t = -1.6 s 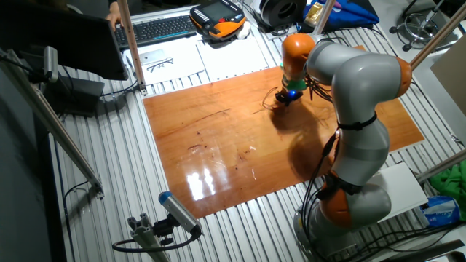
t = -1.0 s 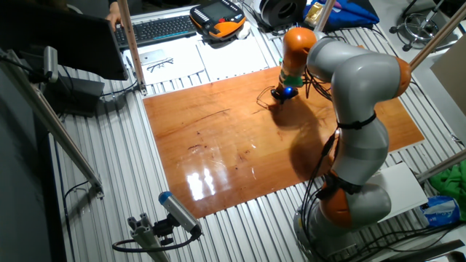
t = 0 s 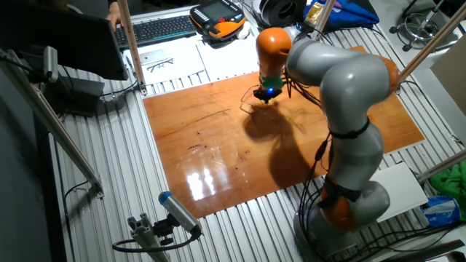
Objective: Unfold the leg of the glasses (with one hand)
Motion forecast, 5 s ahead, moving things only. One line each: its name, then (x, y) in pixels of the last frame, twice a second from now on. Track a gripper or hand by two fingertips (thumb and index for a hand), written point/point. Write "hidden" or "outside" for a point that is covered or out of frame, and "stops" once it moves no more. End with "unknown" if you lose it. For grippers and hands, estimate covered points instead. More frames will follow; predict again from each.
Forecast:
thin dark-framed glasses: (257, 100) (256, 101) (255, 101) (253, 102) (249, 105) (244, 111) (242, 114) (243, 113) (243, 113) (245, 112) (247, 111)
gripper: (265, 102)/(265, 102) (268, 101)/(268, 101) (267, 101)/(267, 101) (263, 102)/(264, 102) (258, 106)/(258, 106) (251, 112)/(252, 112) stops

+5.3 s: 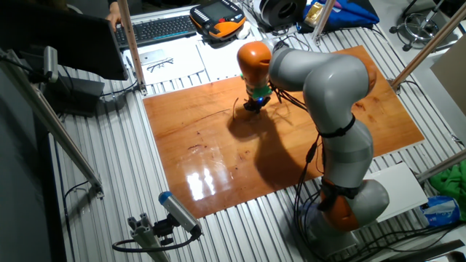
gripper: (256, 112)/(256, 111) (259, 109)/(259, 109) (261, 109)/(262, 109) (262, 109)/(262, 109) (259, 109)/(265, 108) (256, 108)/(263, 107) (256, 108)/(257, 108) (259, 105)/(259, 105) (259, 106)/(259, 106) (258, 106)/(258, 106) (261, 104)/(261, 104)

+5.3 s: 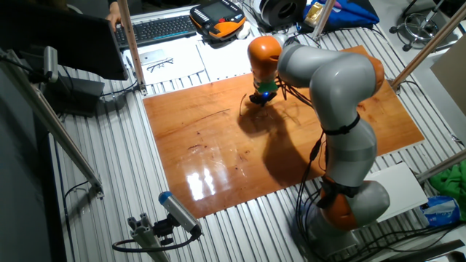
human hand: (114, 31)/(122, 26) (114, 31)/(122, 26) (114, 31)/(122, 26) (114, 30)/(122, 26) (114, 30)/(122, 26) (112, 26)/(119, 28) (147, 22)/(154, 22) (162, 22)/(169, 23) (160, 24)/(167, 26) (155, 26)/(165, 30) (164, 23)/(173, 26)
gripper: (261, 105)/(261, 105) (264, 104)/(264, 104) (271, 104)/(271, 104) (276, 105)/(276, 105) stops

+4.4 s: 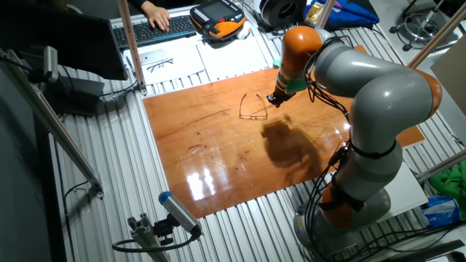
human hand: (154, 27)/(164, 31) (162, 24)/(172, 27) (171, 21)/(180, 23) (162, 21)/(171, 22) (159, 21)/(168, 23) (159, 21)/(167, 23) (159, 21)/(167, 23) (160, 21)/(168, 23) (163, 22)/(171, 24) stops

